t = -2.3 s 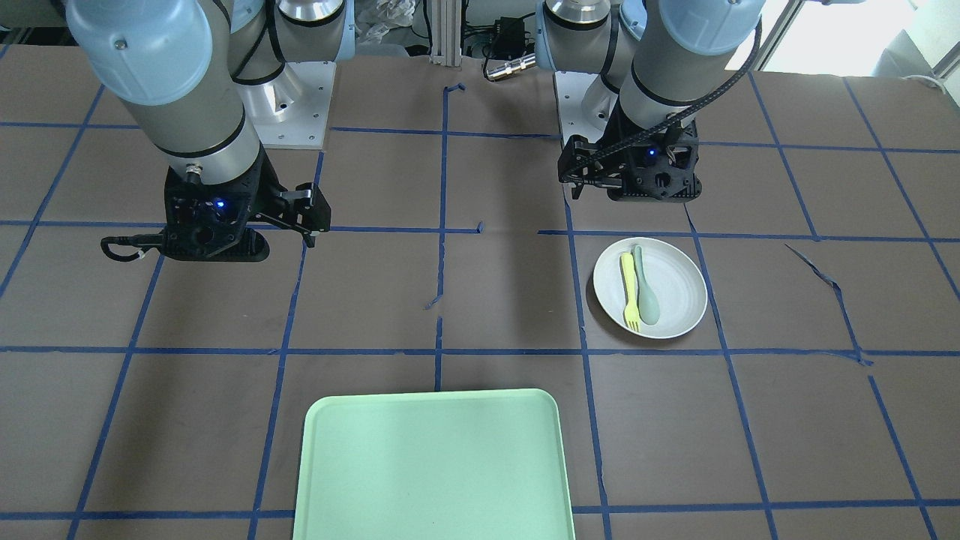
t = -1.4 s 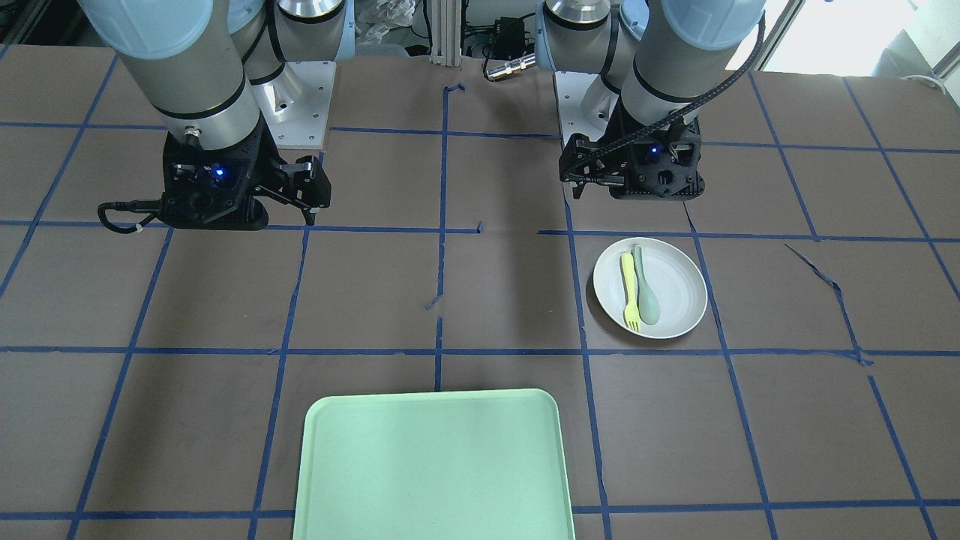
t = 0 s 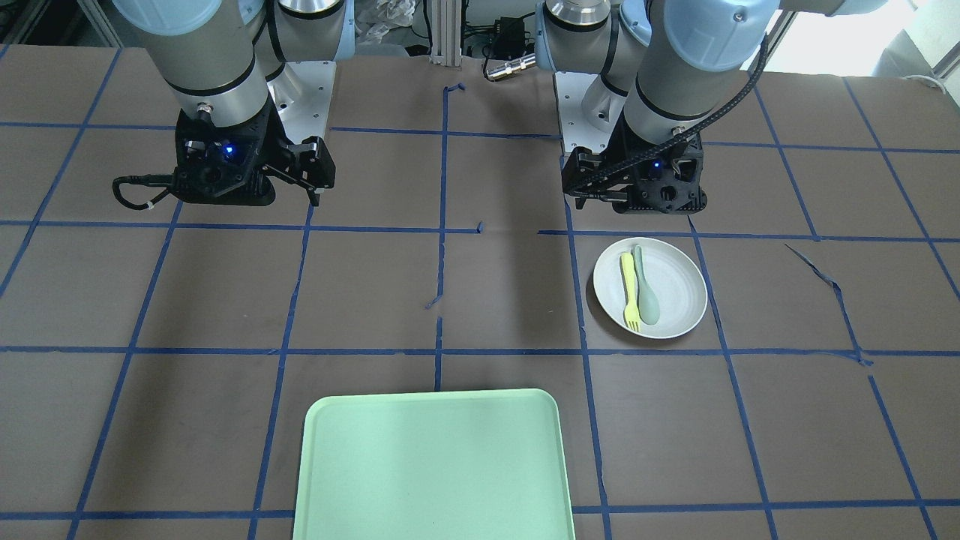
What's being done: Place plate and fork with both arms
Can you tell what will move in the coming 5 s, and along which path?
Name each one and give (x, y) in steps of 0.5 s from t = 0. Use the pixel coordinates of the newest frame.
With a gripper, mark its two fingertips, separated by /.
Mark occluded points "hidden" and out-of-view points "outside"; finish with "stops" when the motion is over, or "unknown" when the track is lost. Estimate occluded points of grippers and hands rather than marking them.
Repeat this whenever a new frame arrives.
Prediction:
white round plate: (650, 288) (650, 288) (650, 288) (650, 288) (650, 288) (652, 300) (655, 313) (647, 334) (560, 407) (494, 451) (453, 464)
yellow plastic fork: (630, 291) (630, 291) (630, 291) (630, 291) (630, 291) (631, 305) (632, 321) (623, 343) (535, 414) (469, 457) (429, 470)
pale green spoon: (645, 287) (645, 287) (645, 287) (645, 287) (645, 287) (646, 298) (647, 312) (638, 332) (553, 400) (488, 443) (449, 456)
robot's left gripper: (647, 206)/(582, 207) (713, 222)/(653, 230) (759, 262)/(710, 266) (727, 280)/(687, 281) (713, 283)/(679, 284) (704, 282)/(695, 282) (717, 288)/(714, 288) (700, 318)/(698, 318) (620, 393)/(618, 393) (533, 447)/(530, 447) (505, 458)/(502, 458)
robot's right gripper: (315, 203)/(244, 201) (314, 210)/(242, 207) (316, 214)/(244, 211) (316, 215)/(246, 213) (317, 215)/(246, 213) (317, 219)/(246, 217) stops

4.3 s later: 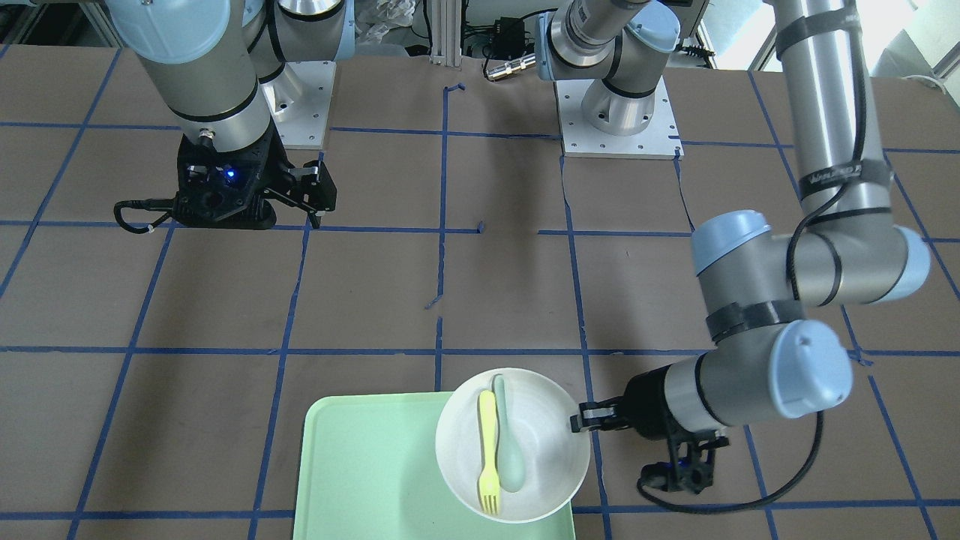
white round plate: (513, 445) (472, 458) (433, 470) stops
yellow plastic fork: (487, 451) (448, 464) (411, 476) (411, 477) (411, 478) (411, 478) (411, 478) (411, 478) (410, 479) (409, 481) (404, 484)
pale green spoon: (507, 436) (467, 450) (430, 462) (430, 464) (430, 465) (430, 467) (430, 467) (430, 467) (437, 468) (446, 470) (449, 471)
robot's left gripper: (568, 428)/(565, 428) (514, 456)/(511, 456) (498, 456)/(496, 456) (533, 461)/(499, 461) (652, 408)/(592, 410) (659, 376)/(602, 377) (651, 368)/(594, 368) stops
robot's right gripper: (316, 224)/(244, 222) (317, 225)/(245, 222) (317, 231)/(246, 229) (318, 266)/(245, 265) (351, 361)/(282, 363) (399, 443)/(359, 444) (411, 459)/(380, 460) (413, 461)/(383, 462) (421, 464)/(390, 465) (422, 464)/(390, 465) (411, 465)/(403, 465)

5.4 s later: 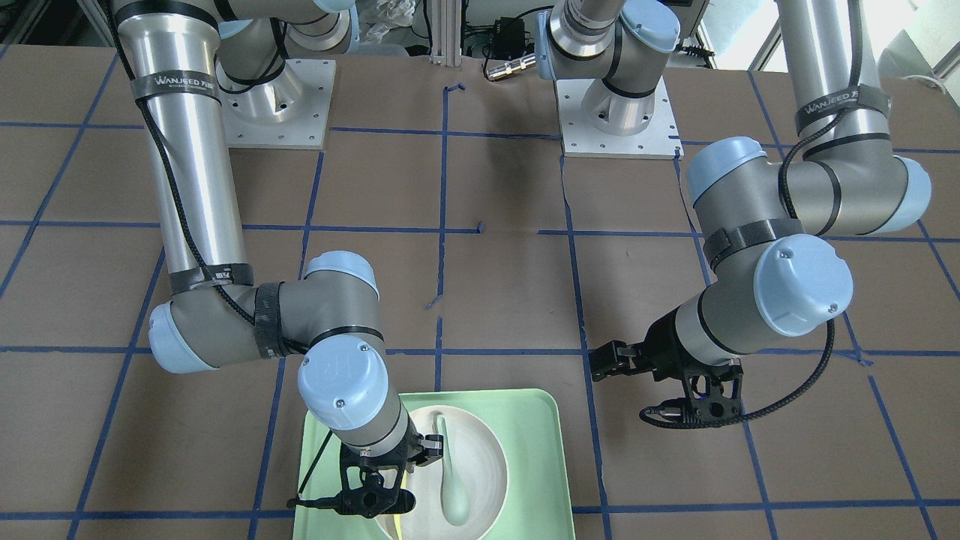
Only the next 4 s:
yellow plastic fork: (401, 486) (385, 488) (369, 490) (353, 492) stops
robot's left gripper: (651, 373)/(596, 374) (652, 375)/(596, 375) (651, 375)/(596, 376) (651, 376)/(595, 377) (653, 373)/(596, 373) (671, 327)/(609, 328) (679, 263)/(614, 268) (676, 250)/(609, 254) (645, 256)/(577, 257)
robot's right gripper: (409, 465)/(403, 465) (387, 468)/(381, 468) (356, 475)/(350, 475) (351, 473)/(339, 474) (363, 447)/(301, 452) (338, 365)/(266, 370) (330, 279)/(255, 282) (326, 225)/(253, 228) (316, 221)/(242, 224)

